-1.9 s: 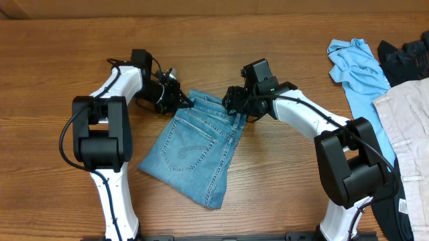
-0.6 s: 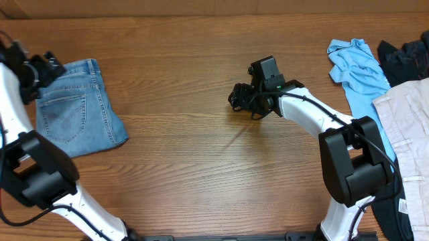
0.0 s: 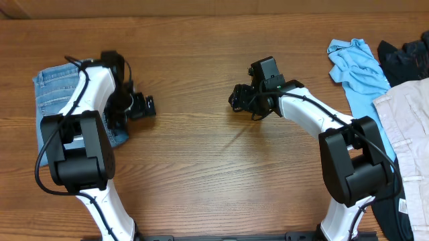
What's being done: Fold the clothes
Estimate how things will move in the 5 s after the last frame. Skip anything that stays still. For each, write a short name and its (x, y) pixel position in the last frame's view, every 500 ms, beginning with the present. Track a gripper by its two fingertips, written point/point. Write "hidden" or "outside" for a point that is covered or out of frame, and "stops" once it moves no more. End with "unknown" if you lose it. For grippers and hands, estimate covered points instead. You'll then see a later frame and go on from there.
folded blue denim jeans: (75, 114) (56, 108) stops
robot's left gripper: (125, 127)/(154, 117) (93, 134)/(120, 119) (91, 129)/(118, 114) (136, 100)/(166, 97) (139, 117)/(171, 113) (154, 103)/(192, 111) (133, 124)/(175, 134) (89, 145)/(137, 146) (84, 140)/(133, 140) (78, 121)/(119, 113) (74, 146)/(118, 139)
robot's right gripper: (230, 101)/(247, 106) (230, 101)/(247, 106) (228, 102)/(245, 107) (245, 88)/(274, 90) (284, 95)/(314, 103) (291, 119)/(321, 127) (304, 145)/(338, 152) (306, 138)/(341, 145) (309, 133)/(344, 141) (309, 134)/(344, 142) (314, 138)/(349, 148)

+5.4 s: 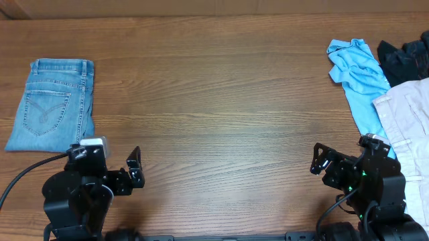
robot's left gripper: (98, 152)/(138, 149) (106, 153)/(146, 152) (105, 153)/(145, 152) (105, 153)/(145, 152) (105, 153)/(145, 152) (105, 153)/(145, 152) (105, 153)/(145, 152) (105, 153)/(145, 152) (105, 153)/(145, 152) (111, 160)/(148, 158) (118, 137)/(155, 140)
robot's right gripper: (316, 147)/(349, 158) (315, 148)/(348, 160) (315, 148)/(348, 160) (325, 151)/(358, 162) (317, 143)/(352, 143) (310, 132)/(346, 128) (303, 137)/(339, 133) stops

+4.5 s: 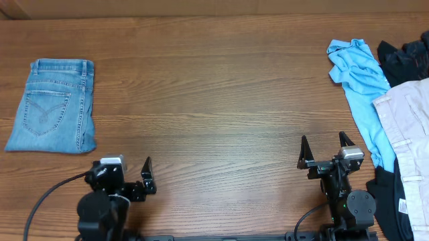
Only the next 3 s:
robot's left gripper: (111, 160)/(148, 158) (118, 137)/(155, 140) (121, 140)/(157, 143) stops

